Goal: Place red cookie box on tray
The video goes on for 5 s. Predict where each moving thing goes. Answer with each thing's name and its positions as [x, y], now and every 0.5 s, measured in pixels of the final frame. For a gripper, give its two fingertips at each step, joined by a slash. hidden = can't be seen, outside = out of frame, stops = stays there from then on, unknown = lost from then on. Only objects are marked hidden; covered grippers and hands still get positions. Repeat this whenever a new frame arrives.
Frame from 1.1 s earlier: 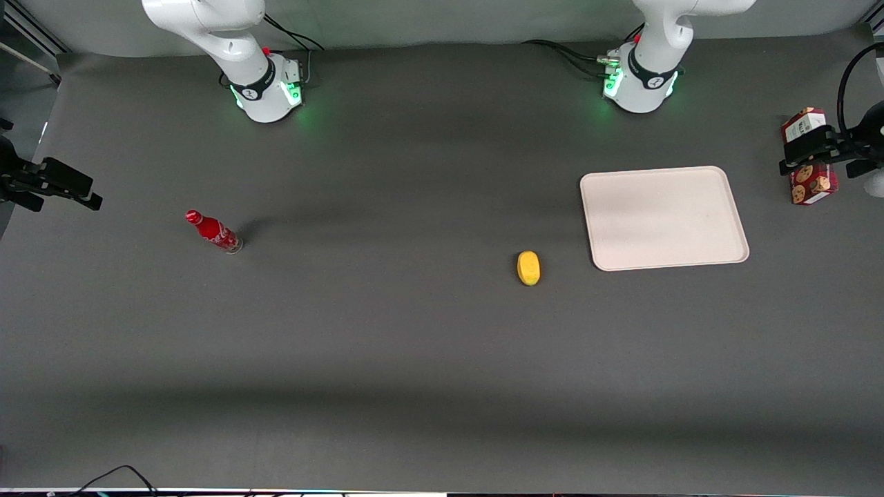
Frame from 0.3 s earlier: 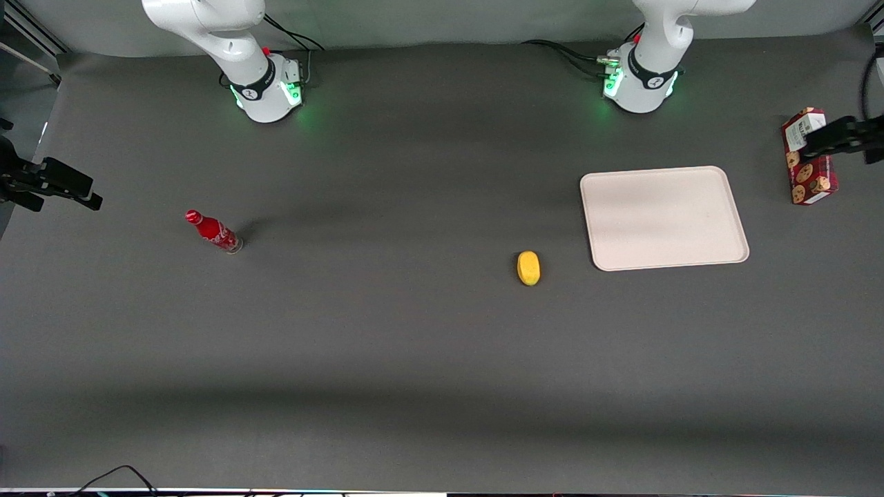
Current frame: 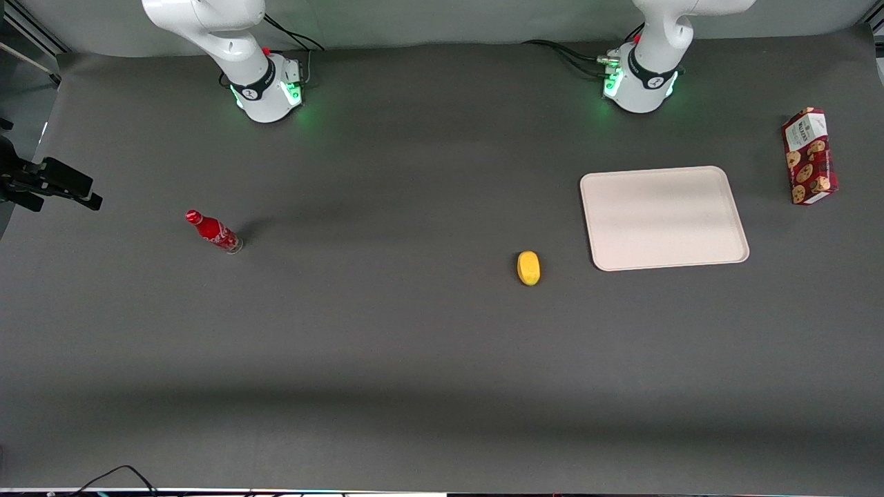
red cookie box: [809, 156] [809, 156] [809, 156] [814, 158] [818, 160] [836, 167] [881, 184] [854, 220] [806, 238] [781, 222] [760, 212]
right gripper: outside [874, 179]/[879, 165] [825, 173]/[827, 160] [826, 172]/[828, 160] [827, 171]/[828, 160] [827, 170]/[829, 160] outside outside [815, 264]/[816, 254] [791, 249]/[793, 241] [768, 230]/[769, 222]

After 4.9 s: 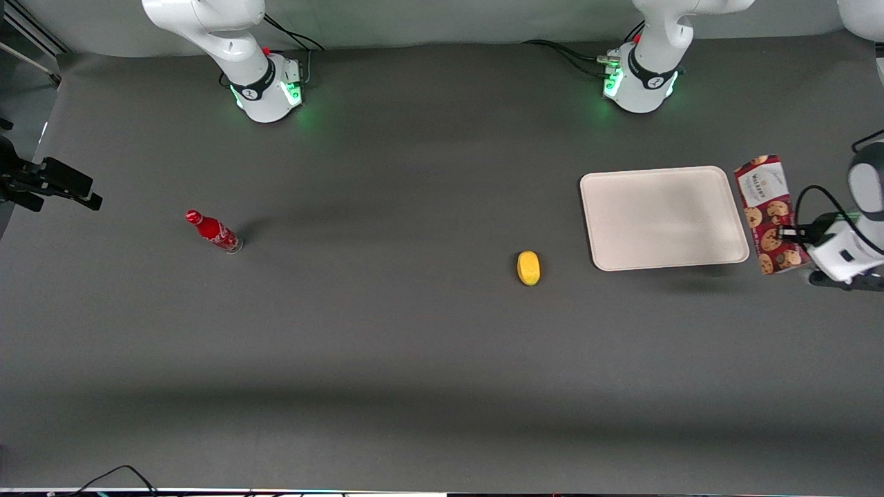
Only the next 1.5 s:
red cookie box: [769, 214] [737, 206] [727, 207] [727, 207]
right gripper: [779, 235]/[780, 226] [738, 219]/[740, 211] [727, 215]/[729, 206] [771, 209]/[775, 194]

